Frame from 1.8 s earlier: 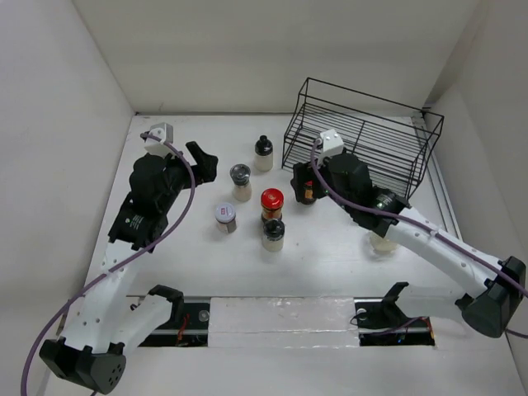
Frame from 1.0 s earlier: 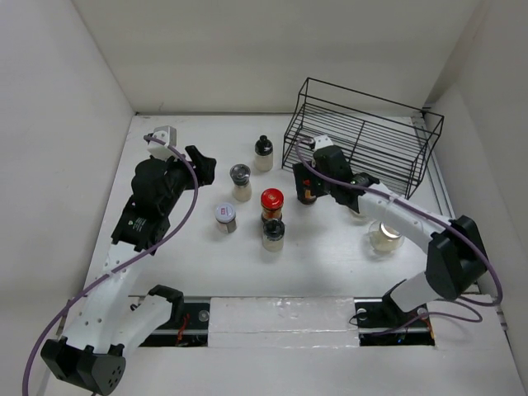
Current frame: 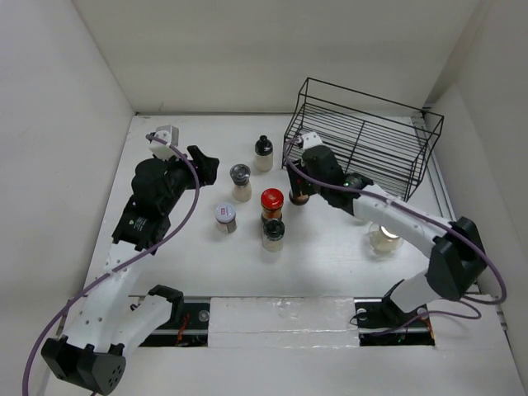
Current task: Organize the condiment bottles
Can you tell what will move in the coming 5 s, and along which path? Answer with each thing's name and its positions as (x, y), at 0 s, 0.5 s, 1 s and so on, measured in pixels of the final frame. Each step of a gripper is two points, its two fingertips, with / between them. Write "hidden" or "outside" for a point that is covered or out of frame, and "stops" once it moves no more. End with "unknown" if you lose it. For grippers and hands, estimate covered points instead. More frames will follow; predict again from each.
red-lidded dark sauce jar: (300, 187) (310, 71) (322, 72) (327, 73) (324, 79) (315, 95) stops
robot's right gripper: (293, 183)/(313, 176) (309, 66)/(331, 62) (324, 59)/(345, 58) (324, 60)/(344, 59) (322, 67)/(341, 67) (305, 89)/(324, 87) (306, 78)/(332, 75) (260, 105)/(265, 102) (257, 139)/(270, 133) (256, 142)/(266, 138) (252, 142)/(259, 139)

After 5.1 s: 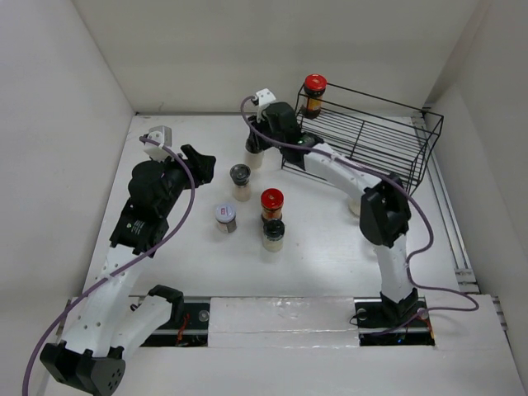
black-capped clear bottle: (255, 150) (337, 44) (346, 69) (342, 89) (338, 100) (336, 104) stops
red-lidded dark sauce jar: (272, 206) (272, 206) (272, 206) (272, 206) (272, 206) (272, 206) (272, 206) (272, 206) (272, 206) (278, 180) (342, 93)
robot's right gripper: (251, 136)/(257, 133) (347, 21)/(357, 21) (358, 54)/(366, 54) (351, 64)/(359, 65) (339, 85)/(346, 85) (326, 82)/(348, 81) (314, 117)/(316, 116) (265, 200)/(288, 186) (260, 208)/(282, 195) (261, 198)/(279, 188) (327, 81)/(352, 78)

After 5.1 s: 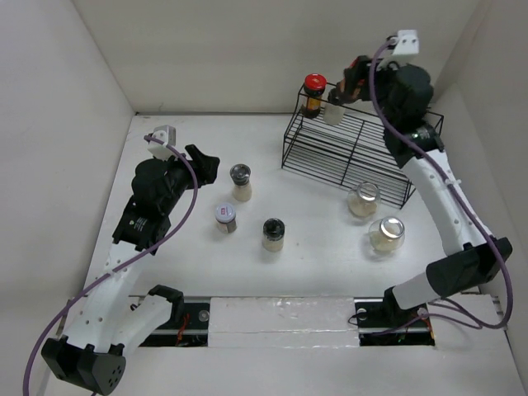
red-lidded dark sauce jar: (354, 81) (376, 84) (369, 96) (360, 111) stops
black-capped clear bottle: (273, 235) (273, 235) (273, 235) (273, 235) (273, 235) (273, 235) (273, 235) (273, 235) (273, 237) (297, 183) (385, 89)
robot's right gripper: (344, 69)/(370, 68) (367, 70)/(391, 71) (361, 80)/(383, 81) (352, 96)/(373, 96) (354, 78)/(381, 78) (275, 156)/(289, 147) (268, 219)/(281, 206) (264, 224)/(269, 218) (266, 222)/(269, 220) (285, 164)/(288, 162) (402, 62)/(407, 63)

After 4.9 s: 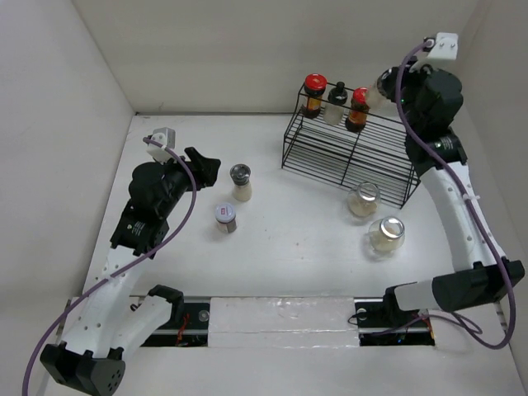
black-capped clear bottle: (381, 88) (403, 91) (391, 105) (385, 121) stops
round glass jar: (364, 200) (364, 200) (364, 200) (364, 200) (364, 200) (364, 200) (359, 202) (321, 169) (311, 141) (315, 124) (315, 123)
robot's right gripper: (393, 67)/(397, 67) (413, 63)/(417, 64) (398, 80)/(401, 80) (378, 94)/(401, 97) (359, 128)/(390, 132) (359, 186)/(387, 193) (358, 187)/(378, 191) (309, 166)/(330, 164) (300, 104)/(321, 101) (305, 112)/(327, 109) (304, 104)/(330, 100)

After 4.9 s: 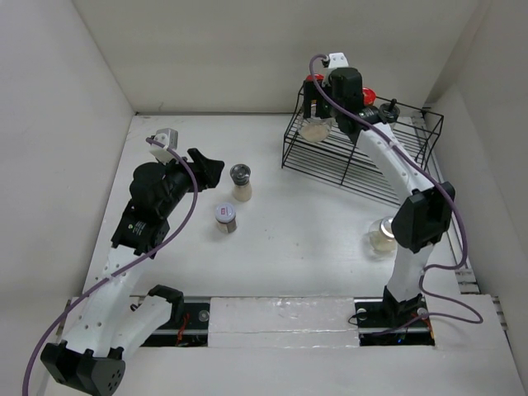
grey-lidded glass shaker: (241, 182) (241, 182) (241, 182) (241, 182) (317, 117) (353, 134) (347, 133) stops
round glass jar: (386, 236) (386, 236) hidden hidden (386, 236) (386, 236) (386, 236) (386, 236) (386, 236) (380, 235) (372, 234)
robot's left gripper: (202, 163)/(222, 161) (198, 162)/(218, 159) (187, 164)/(208, 158) (191, 164)/(211, 159) (193, 164)/(213, 159) (194, 164)/(214, 159) (194, 164)/(215, 159) (194, 163)/(215, 159) (191, 162)/(211, 159) stops
robot's right gripper: (304, 105)/(329, 101) (267, 135)/(280, 129) (233, 195)/(252, 179) (233, 182)/(247, 172) (299, 117)/(319, 111) (347, 119)/(366, 120) (338, 119)/(363, 120) (370, 125)/(401, 134) (390, 198)/(417, 215) (374, 213)/(399, 225) (364, 221)/(390, 230)

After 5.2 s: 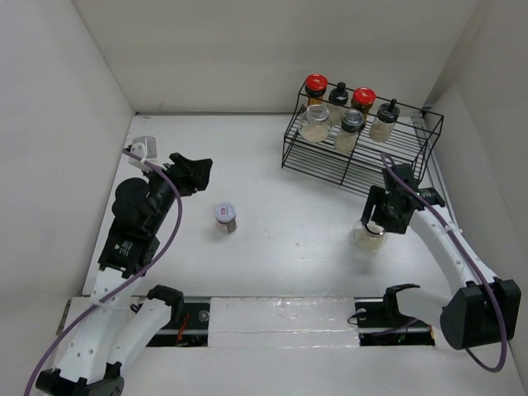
round glass jar: (369, 233) (366, 231) (343, 172) (373, 150) (381, 137) (375, 141) stops
small white-lidded spice jar: (225, 218) (225, 218) (225, 218) (225, 218) (225, 218) (225, 218) (225, 218) (225, 218) (225, 218) (245, 202) (292, 163)
robot's left gripper: (189, 162)/(210, 159) (188, 162)/(209, 159) (189, 162)/(210, 159) (189, 162)/(210, 159) (190, 162)/(211, 159) (190, 162)/(211, 159) (190, 162)/(211, 158) (180, 163)/(202, 157) (177, 163)/(199, 157) (178, 163)/(200, 157) (194, 163)/(215, 159)
robot's right gripper: (364, 223)/(386, 230) (358, 221)/(380, 228) (343, 165)/(365, 170) (375, 136)/(396, 145) (380, 127)/(399, 136) (367, 126)/(391, 136) (354, 122)/(361, 123) (237, 232)/(252, 212) (218, 228)/(233, 208) (221, 222)/(233, 208) (328, 139)/(350, 133)

